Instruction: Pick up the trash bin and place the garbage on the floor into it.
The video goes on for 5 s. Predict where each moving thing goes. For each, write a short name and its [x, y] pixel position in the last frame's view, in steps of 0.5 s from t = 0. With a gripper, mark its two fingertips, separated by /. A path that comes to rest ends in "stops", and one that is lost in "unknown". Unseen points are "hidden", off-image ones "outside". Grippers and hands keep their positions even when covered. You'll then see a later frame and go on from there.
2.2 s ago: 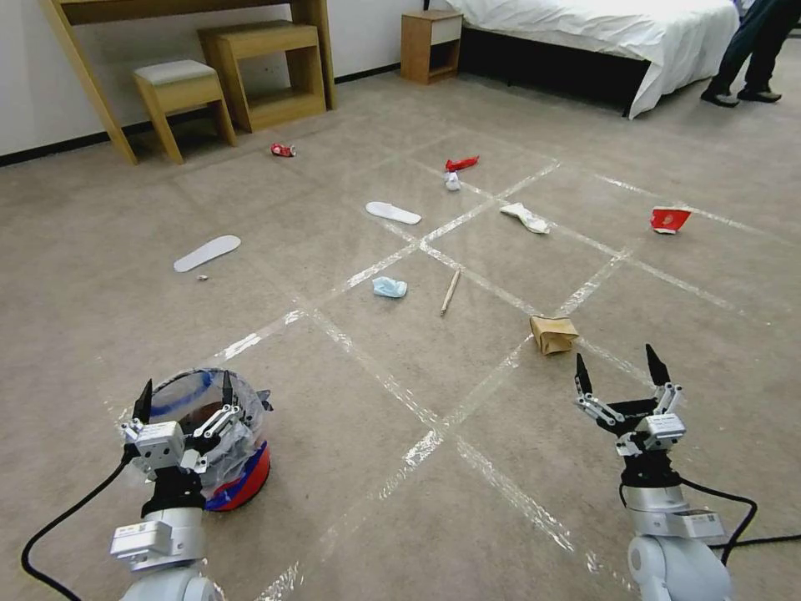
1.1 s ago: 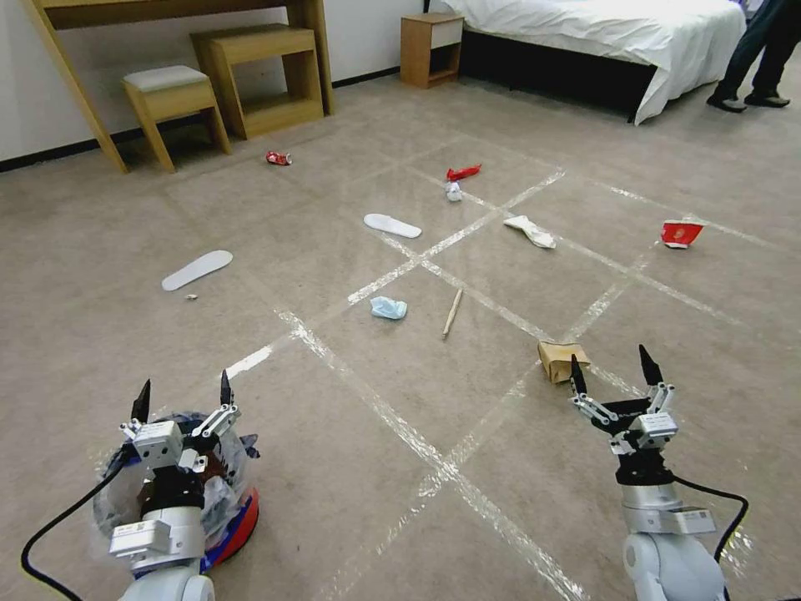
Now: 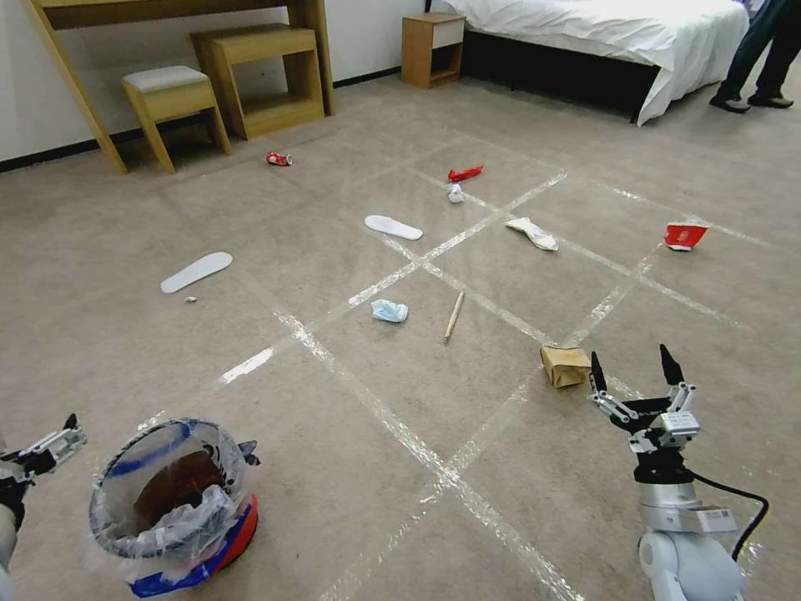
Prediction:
trash bin with plastic liner: [174, 506] [174, 506] [174, 506] [174, 506] [176, 507] [177, 508] [182, 506] [192, 500] [196, 504] [200, 495] [201, 485]
robot's left gripper: outside/[74, 418] [45, 477]/[115, 448] [77, 491]/[138, 462] [76, 504]/[135, 474] [76, 513]/[135, 482] [107, 507]/[140, 489] [133, 501]/[135, 499] [139, 504]/[140, 504] [140, 501]/[140, 501] [143, 472]/[143, 472] [133, 471]/[133, 471]
robot's right gripper: [664, 349]/[596, 356] [671, 350]/[602, 357] [674, 351]/[605, 358] [672, 350]/[603, 357] [671, 349]/[602, 356] [671, 349]/[603, 354] [673, 349]/[606, 353] [683, 347]/[614, 350] [686, 347]/[617, 350] [687, 351]/[614, 354] [700, 353]/[622, 358]

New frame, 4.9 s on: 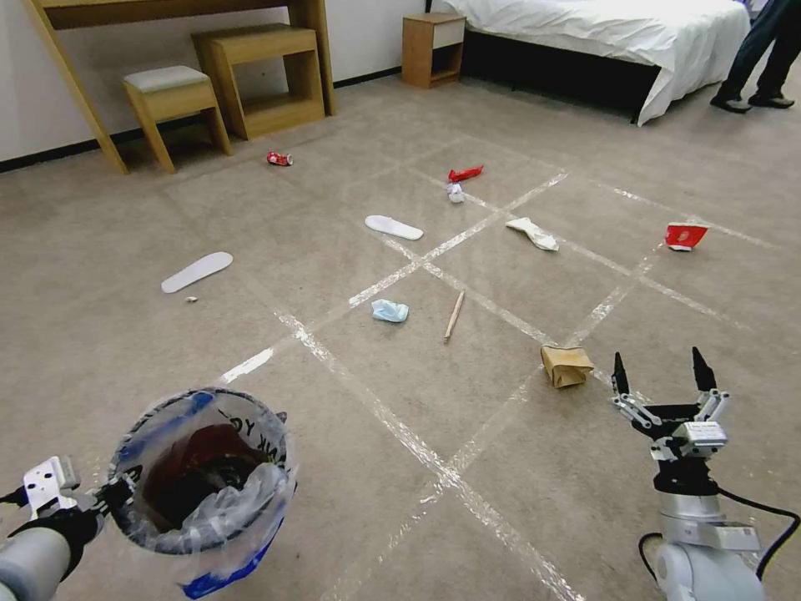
brown paper bag: [566, 366] [566, 366] [576, 391] [589, 424] [603, 457] [613, 480] [617, 489] [622, 497] stops
wooden stick: [454, 316] [454, 316] [457, 334] [461, 359] [466, 383] [469, 400] [470, 405] stops
robot's right gripper: [696, 352]/[619, 357] [701, 352]/[623, 358] [696, 353]/[619, 358] [690, 352]/[614, 358] [684, 352]/[610, 358] [681, 353]/[607, 360] [679, 352]/[605, 360] [701, 334]/[628, 344] [677, 375]/[630, 406] [663, 438]/[634, 478] [676, 472]/[655, 517]

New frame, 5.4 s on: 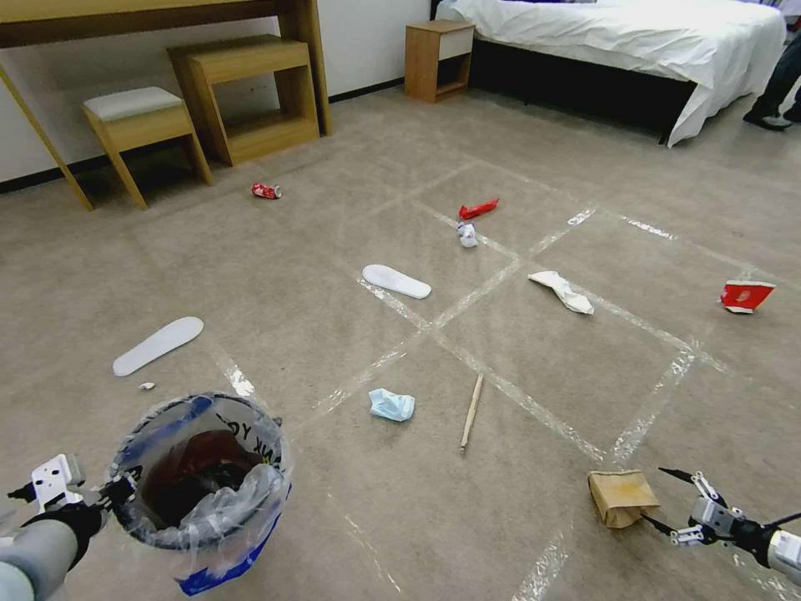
trash bin with plastic liner: [203, 485] [204, 487] [202, 489] [200, 489] [198, 487] [195, 485] [195, 484] [198, 485] [202, 486] [209, 492] [224, 473]
brown paper bag: [622, 497] [622, 497] [619, 497] [604, 497] [595, 490] [586, 484] [585, 457] [596, 400] [607, 343] [582, 289] [509, 294]
robot's left gripper: [138, 471]/[138, 471] [138, 473]/[138, 473] [139, 474]/[140, 474] [137, 475]/[137, 475] [136, 471]/[137, 471] [135, 468]/[135, 467] [129, 465]/[129, 465] [132, 465]/[132, 464] [137, 469]/[137, 469] [146, 476]/[146, 476] [164, 459]/[164, 459]
robot's right gripper: [663, 471]/[644, 516] [649, 473]/[631, 517] [638, 469]/[620, 512] [616, 470]/[600, 513] [598, 471]/[584, 502] [585, 464]/[580, 473] [577, 461]/[577, 461] [590, 429]/[590, 429] [621, 333]/[620, 333] [599, 272]/[599, 273] [514, 279]/[514, 279]

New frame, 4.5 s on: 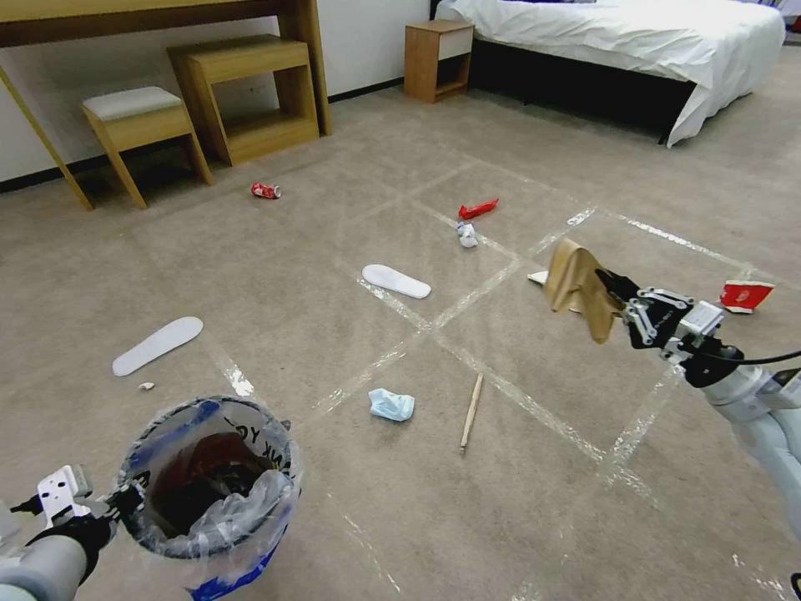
trash bin with plastic liner: [209, 492] [224, 473] [224, 473] [222, 474] [221, 472] [221, 471] stops
brown paper bag: [582, 289] [509, 294] [396, 326] [292, 368] [211, 419] [201, 429] [214, 416] [223, 433] [230, 458] stops
robot's left gripper: [146, 476]/[146, 476] [164, 459]/[164, 459] [165, 459]/[166, 459] [164, 463]/[164, 463] [162, 464]/[162, 464] [164, 459]/[164, 459] [161, 460]/[162, 460] [164, 458]/[164, 458] [164, 456]/[164, 456] [162, 454]/[162, 454] [158, 453]/[158, 453]
robot's right gripper: [599, 272]/[599, 273] [514, 279]/[514, 279] [406, 305]/[406, 305] [295, 340]/[295, 340] [208, 390]/[208, 391] [203, 404]/[203, 404] [221, 386]/[221, 387] [223, 381]/[220, 398] [226, 365]/[216, 427] [281, 244]/[255, 313] [527, 169]/[473, 200]

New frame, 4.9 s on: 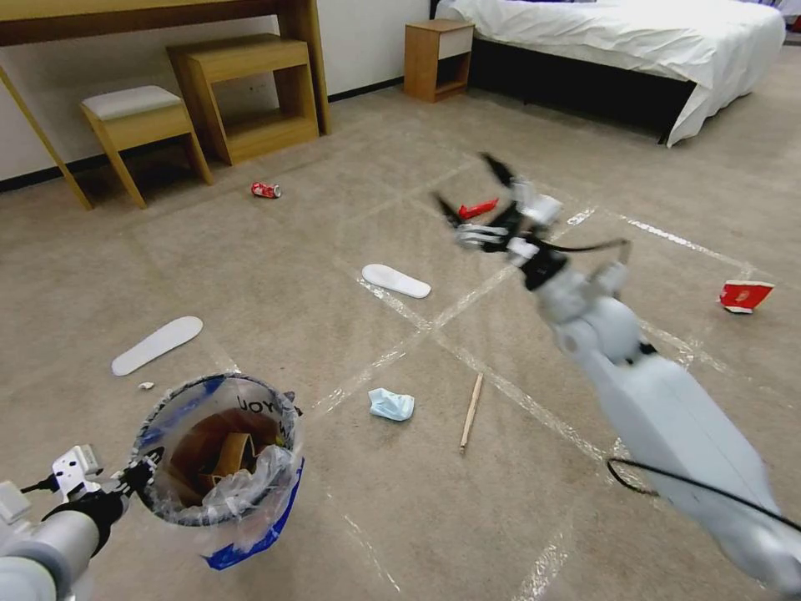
trash bin with plastic liner: [218, 466] [215, 468] [211, 471] [208, 473] [202, 473] [195, 470] [194, 469] [193, 468] [197, 471] stops
brown paper bag: [232, 460] [230, 462] [228, 465] [226, 467] [221, 467] [214, 464] [213, 463] [212, 463] [215, 465] stops
wooden stick: [472, 411] [472, 411] [472, 411] [472, 412] [475, 424] [481, 458] [484, 478] [486, 493] stops
robot's left gripper: [160, 452]/[160, 452] [154, 455]/[154, 455] [150, 460]/[150, 460] [148, 464]/[148, 463] [140, 465]/[140, 465] [134, 463]/[134, 462] [134, 462]/[134, 461] [133, 460]/[133, 460] [137, 462]/[137, 461] stops
robot's right gripper: [480, 155]/[432, 195] [623, 251]/[560, 264] [655, 318]/[586, 320] [649, 351]/[580, 354] [628, 363]/[560, 368] [625, 361]/[558, 366] [617, 358]/[551, 364] [611, 342]/[547, 348] [580, 351]/[527, 355] [528, 415]/[487, 422] [533, 483]/[493, 491]

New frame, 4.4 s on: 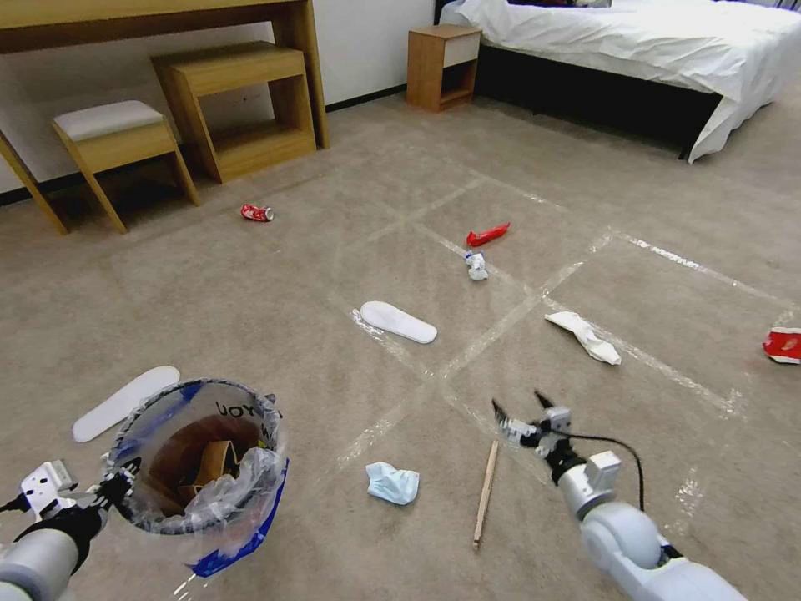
wooden stick: [486, 493] [486, 493] [486, 493] [486, 493] [486, 493] [486, 493] [484, 492] [481, 490] [486, 478] [495, 458] [463, 418]
robot's right gripper: [534, 398]/[492, 405] [532, 475]/[491, 483] [535, 498]/[494, 505] [525, 479]/[485, 488] [516, 473]/[476, 482] [511, 476]/[471, 483] [507, 476]/[468, 482] [492, 471]/[470, 475] [481, 458]/[478, 458] [488, 445]/[488, 445] [504, 337]/[504, 337]

